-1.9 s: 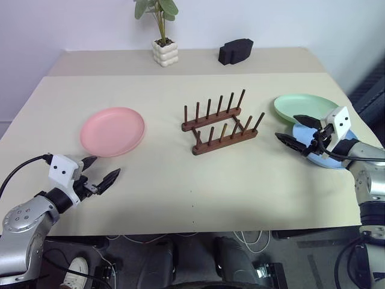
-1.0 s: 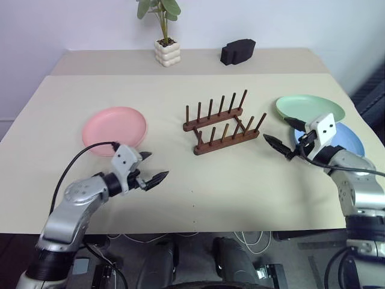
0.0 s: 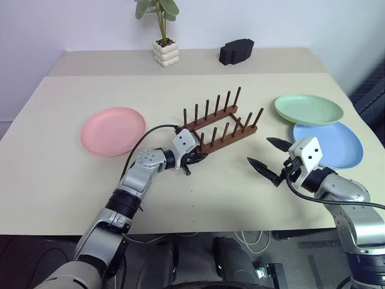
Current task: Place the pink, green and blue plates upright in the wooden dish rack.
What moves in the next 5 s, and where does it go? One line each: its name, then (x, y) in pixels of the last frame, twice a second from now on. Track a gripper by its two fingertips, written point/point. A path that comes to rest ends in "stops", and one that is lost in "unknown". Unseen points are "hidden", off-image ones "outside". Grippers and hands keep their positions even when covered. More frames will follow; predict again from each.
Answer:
wooden dish rack: (221, 123) (225, 138) (228, 143) (229, 144) (228, 142) (225, 132) (223, 126) stops
pink plate: (113, 132) (113, 132) (113, 132) (113, 132) (113, 132) (113, 132) (113, 132) (113, 132) (113, 132) (113, 134) (132, 70)
left gripper: (200, 147)/(208, 155) (197, 158)/(203, 168) (195, 154)/(201, 174) (190, 170)/(192, 176) (200, 170)/(202, 172) (199, 156)/(201, 158) (192, 152)/(194, 154) (122, 121)/(141, 123) (82, 137)/(99, 130) (83, 138)/(87, 136) (92, 63)/(96, 62)
right gripper: (247, 158)/(266, 138) (270, 168)/(290, 150) (271, 170)/(292, 152) (262, 168)/(268, 163) (255, 166)/(257, 164) (251, 155)/(253, 153) (248, 154)/(250, 152) (247, 165)/(255, 150) (237, 163)/(249, 139) (235, 162)/(247, 136) (215, 133)/(227, 99)

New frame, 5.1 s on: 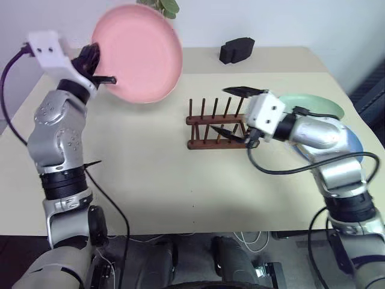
pink plate: (137, 54) (166, 53) (189, 55) (206, 54) (259, 59) (268, 67) (263, 76) (262, 84) (262, 97) (262, 105) (254, 102)
left gripper: (94, 44)/(98, 44) (124, 40)/(128, 40) (147, 40)/(150, 40) (114, 25)/(146, 17) (128, 91)/(152, 99) (143, 126)/(161, 143) (153, 137)/(168, 155) (156, 138)/(171, 157) (156, 138)/(172, 157) (157, 139)/(173, 157) (168, 139)/(182, 159)
right gripper: (210, 126)/(222, 90) (193, 116)/(200, 95) (186, 105)/(188, 104) (194, 96)/(195, 99) (253, 80)/(259, 78) (272, 72)/(278, 71) (268, 75)/(274, 75) (268, 78)/(273, 78) (285, 70)/(291, 71) (333, 52)/(339, 54) (306, 122)/(320, 115)

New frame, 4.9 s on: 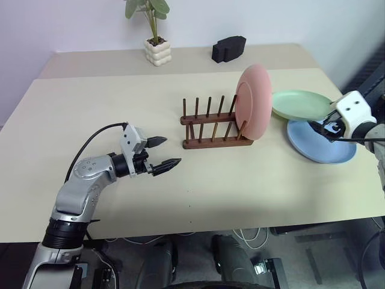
green plate: (302, 105) (306, 107) hidden hidden (242, 7) (233, 58) (233, 74) (232, 90) (230, 104) stops
blue plate: (322, 139) (324, 140) (327, 140) (330, 140) (333, 141) stops
left gripper: (168, 138)/(182, 159) (170, 141)/(185, 161) (167, 137)/(182, 157) (164, 133)/(179, 153) (158, 130)/(173, 149) stops
right gripper: (307, 122)/(325, 114) (300, 122)/(303, 119) (297, 75)/(301, 73) (294, 28)/(299, 28) (257, 15)/(266, 13) (230, 74)/(237, 73) (229, 90)/(235, 90) (228, 98)/(239, 95) (224, 107)/(241, 99) (234, 90)/(252, 75) (257, 105)/(271, 93)

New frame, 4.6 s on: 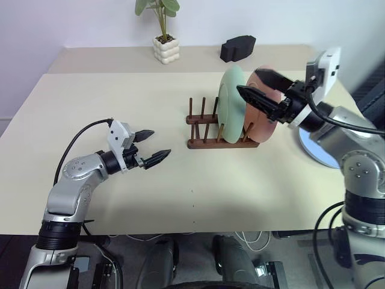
blue plate: (333, 141) (334, 140) (335, 140) (336, 139) (334, 1) (208, 15) (198, 69) (200, 78) (197, 77) (200, 79) (201, 87)
left gripper: (155, 131)/(171, 150) (158, 132)/(174, 151) (161, 133)/(177, 152) stops
right gripper: (236, 86)/(254, 70) (262, 109)/(276, 98) (288, 133)/(297, 126) (309, 151)/(314, 148) (312, 13)/(319, 8) (200, 12)/(212, 8) (193, 63)/(200, 62) (195, 71)/(202, 70) (193, 66)/(200, 66) (197, 65)/(203, 66) (197, 71)/(203, 71)

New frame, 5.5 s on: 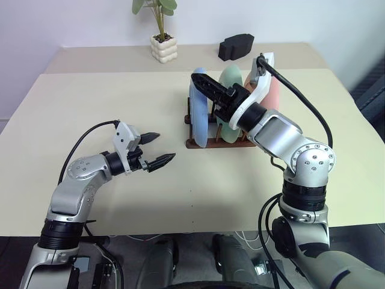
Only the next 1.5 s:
right gripper: (191, 75)/(203, 74) (195, 64)/(217, 65) (262, 110)/(286, 97) (297, 149)/(319, 130)

